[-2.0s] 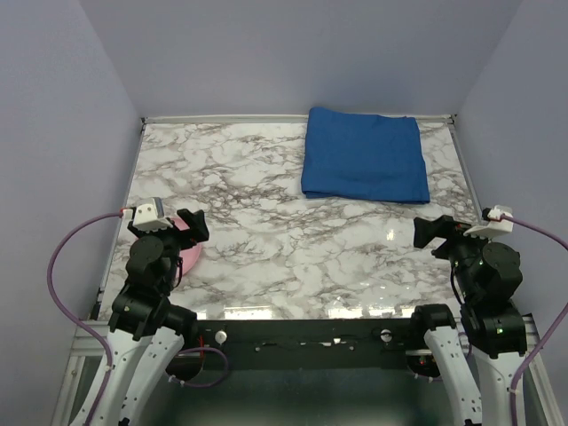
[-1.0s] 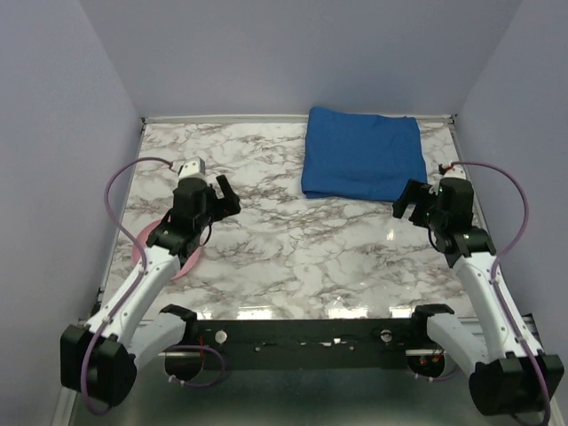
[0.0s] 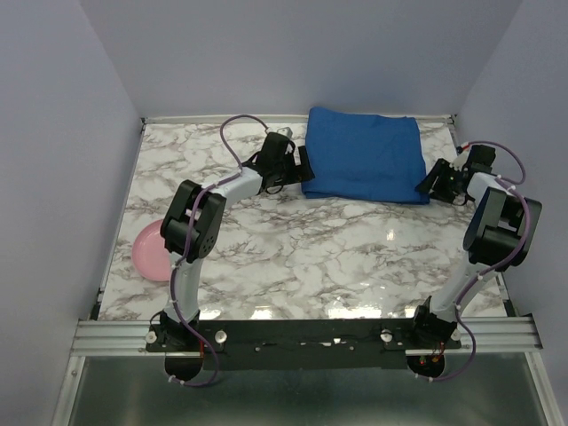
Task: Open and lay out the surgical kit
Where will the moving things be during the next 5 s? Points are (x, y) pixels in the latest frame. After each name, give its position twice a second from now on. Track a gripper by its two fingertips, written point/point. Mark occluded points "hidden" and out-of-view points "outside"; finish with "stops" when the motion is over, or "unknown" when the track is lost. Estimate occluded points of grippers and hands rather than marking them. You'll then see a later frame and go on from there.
blue surgical drape: (365, 157) (365, 157) (365, 157) (360, 175) (342, 217) (335, 233) stops
pink plate: (167, 248) (167, 248) (167, 248) (167, 248) (167, 248) (167, 248) (167, 248) (167, 248) (168, 243) (173, 228) (177, 213)
robot's left gripper: (289, 180)/(313, 176) (292, 178)/(315, 174) (308, 187)/(311, 187) (304, 205)/(304, 205) (289, 267)/(289, 267) (275, 279)/(275, 279) (249, 261)/(279, 258) (184, 245)/(210, 228) (175, 226)/(196, 207) (201, 166)/(224, 153) (184, 226)/(208, 209)
robot's right gripper: (416, 188)/(428, 195) (421, 191)/(421, 191) (420, 192)/(420, 192) (418, 208)/(418, 208) (414, 246)/(414, 246) (408, 259)/(410, 262) (410, 235)/(431, 255) (389, 233)/(415, 242) (375, 240)/(400, 243) stops

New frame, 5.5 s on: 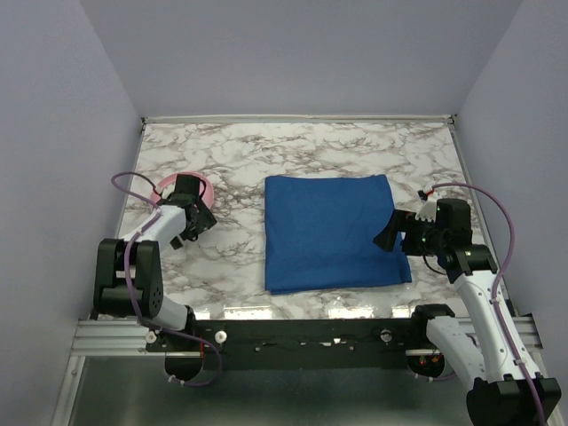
blue surgical drape: (335, 234) (335, 234) (335, 234) (335, 234) (335, 234) (335, 234) (335, 234) (335, 234) (332, 233) (297, 230) (271, 234)
pink plate: (182, 197) (168, 173) (162, 149) stops
robot's left gripper: (182, 242)/(206, 227) (174, 179)/(198, 169) (193, 166)/(220, 161) (307, 209)/(336, 222) (373, 245)/(398, 266) (386, 257)/(407, 279) (385, 265)/(398, 280) (389, 269)/(389, 269) (303, 222)/(303, 222) (180, 231)/(180, 231) (118, 248)/(123, 243)
robot's right gripper: (375, 239)/(400, 242) (375, 239)/(400, 242) (379, 240)/(405, 246) (408, 216)/(438, 227) (438, 205)/(469, 218) (435, 210)/(467, 223) (431, 213)/(463, 225) (428, 212)/(460, 224) (420, 209)/(452, 217) (400, 211)/(430, 215) (378, 223)/(404, 223)

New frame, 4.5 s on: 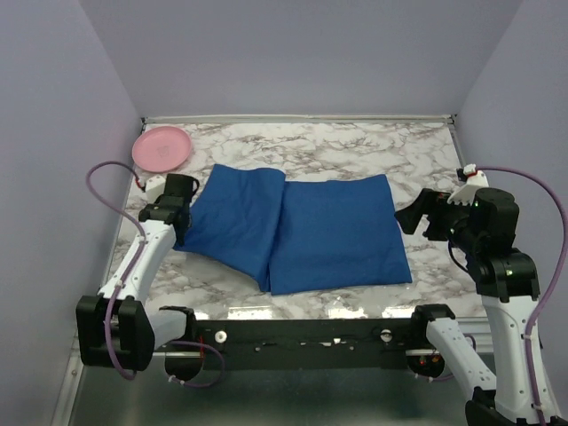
blue surgical drape: (297, 230) (271, 234) (271, 234) (271, 234) (271, 234) (271, 234) (273, 233) (288, 232) (301, 231) (311, 232) (311, 233)
robot's left gripper: (168, 232)/(168, 232) (115, 248)/(121, 243) (157, 225)/(184, 209) (199, 239)/(225, 227) (198, 239)/(223, 227) (196, 239)/(221, 226) (189, 239)/(213, 225) (180, 236)/(206, 222) (175, 225)/(202, 212) (181, 226)/(209, 215) (189, 224)/(216, 214)
robot's right gripper: (397, 212)/(426, 215) (375, 225)/(401, 225) (330, 255)/(354, 245) (271, 284)/(287, 266) (268, 292)/(276, 281) (274, 283)/(274, 283) (282, 270)/(282, 270) (393, 215)/(393, 215) (507, 222)/(507, 222) (517, 222)/(532, 230) (413, 175)/(438, 189)

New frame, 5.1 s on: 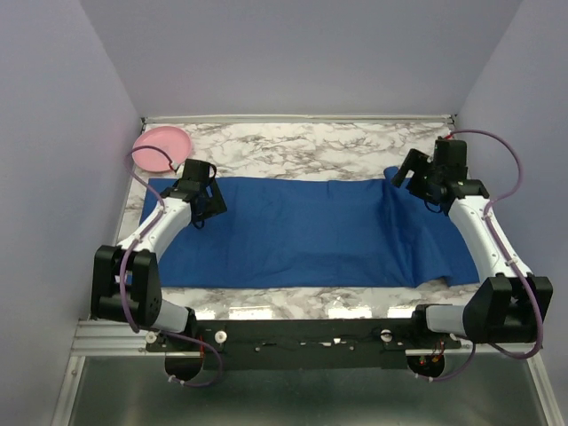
blue surgical drape: (311, 233) (311, 233) (307, 234) (295, 240) (296, 240) (299, 240) (300, 240) (300, 240) (300, 240) (304, 241) (311, 244)
robot's left gripper: (190, 221)/(217, 210) (198, 228)/(217, 220) (202, 224)/(202, 224) (167, 236)/(168, 236) (156, 232)/(182, 222) (170, 224)/(197, 215) (176, 218)/(204, 209) (177, 216)/(205, 207) (176, 219)/(204, 210) stops
robot's right gripper: (395, 180)/(419, 192) (399, 186)/(426, 196) (404, 191)/(431, 201) (400, 196)/(427, 207) (409, 215)/(429, 233) (439, 221)/(452, 246) (428, 206)/(447, 227) (393, 211)/(411, 217) (404, 219)/(407, 220) (412, 223)/(412, 223) (423, 227)/(426, 228)

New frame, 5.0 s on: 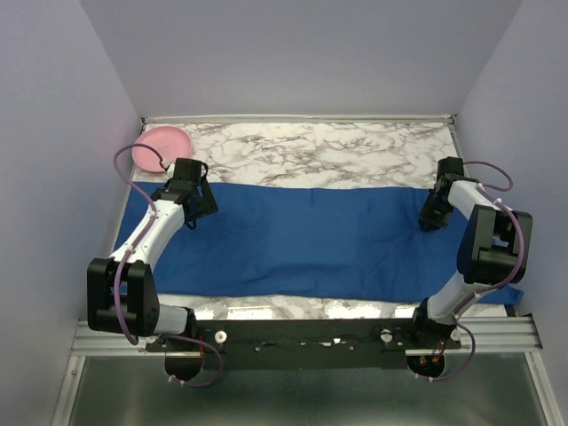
blue surgical drape: (311, 244) (311, 244) (311, 244) (306, 244) (300, 247) stops
robot's left gripper: (179, 220)/(207, 210) (178, 230)/(200, 220) (191, 223)/(192, 223) (185, 227)/(185, 227) (174, 235)/(174, 235) (159, 233)/(179, 213) (177, 201)/(198, 185) (182, 204)/(202, 191) (183, 205)/(198, 195) (187, 209)/(196, 204) (191, 205)/(194, 202)
robot's right gripper: (423, 228)/(427, 229) (418, 220)/(421, 222) (411, 208)/(425, 213) (412, 206)/(425, 211) (408, 206)/(422, 211) (398, 195)/(421, 203) (386, 200)/(413, 207) stops

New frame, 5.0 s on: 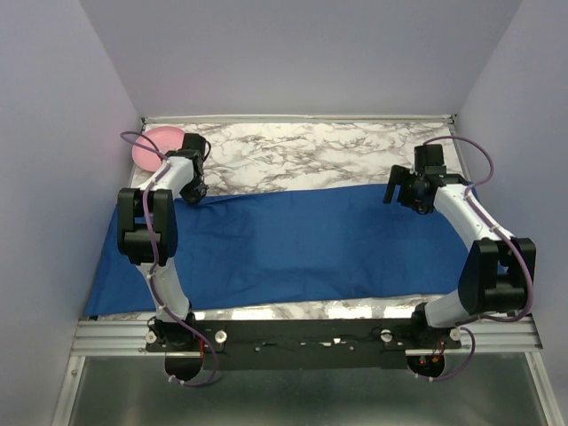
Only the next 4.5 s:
robot's right gripper: (386, 201)/(412, 208) (390, 193)/(417, 202) (383, 178)/(407, 189) (381, 183)/(405, 191) (381, 181)/(407, 188) (381, 186)/(407, 192) (360, 180)/(386, 186) (347, 185)/(372, 191) (350, 188)/(373, 192) (354, 191)/(373, 194)

